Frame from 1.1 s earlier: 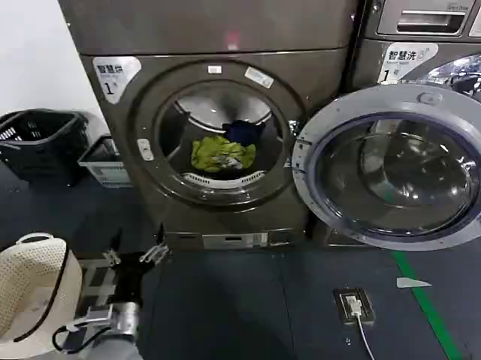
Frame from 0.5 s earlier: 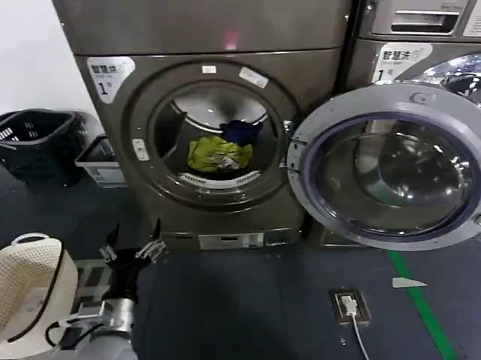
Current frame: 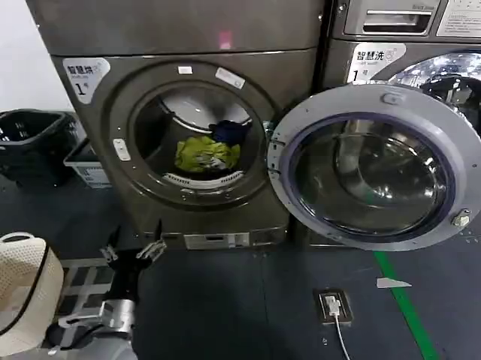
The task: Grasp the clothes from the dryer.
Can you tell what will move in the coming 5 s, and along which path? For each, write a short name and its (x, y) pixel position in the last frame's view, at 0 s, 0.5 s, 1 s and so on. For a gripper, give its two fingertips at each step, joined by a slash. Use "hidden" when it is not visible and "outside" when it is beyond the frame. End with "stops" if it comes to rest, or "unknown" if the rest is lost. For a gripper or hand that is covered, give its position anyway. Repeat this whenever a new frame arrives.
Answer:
yellow-green garment: (207, 155) (200, 155) (200, 159) (198, 167) (196, 178) (193, 188) (189, 199) (184, 210) stops
robot gripper: (119, 224)/(160, 219) (119, 222)/(160, 218) (124, 219)/(165, 215) (129, 218)/(169, 215) (132, 219)/(171, 217) (130, 220)/(170, 218) (129, 220)/(170, 218) (130, 220)/(172, 218) (148, 199)/(183, 198) (162, 185)/(192, 184) (163, 191)/(191, 191)

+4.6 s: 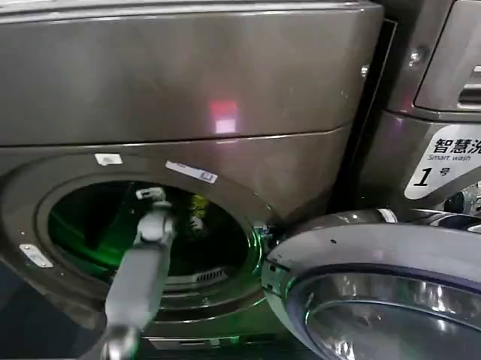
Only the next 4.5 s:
yellow-green garment: (184, 211) (187, 212) (189, 213) (191, 213) (192, 213) (194, 207) hidden hidden (179, 185) (177, 185)
robot gripper: (164, 183)/(194, 182) (162, 193)/(191, 193) (161, 204)/(188, 205) (166, 211)/(182, 212) (172, 214)/(178, 214) (181, 205)/(187, 206) (184, 189)/(189, 189) (178, 176)/(184, 177) (172, 183)/(178, 184) (170, 184)/(175, 184)

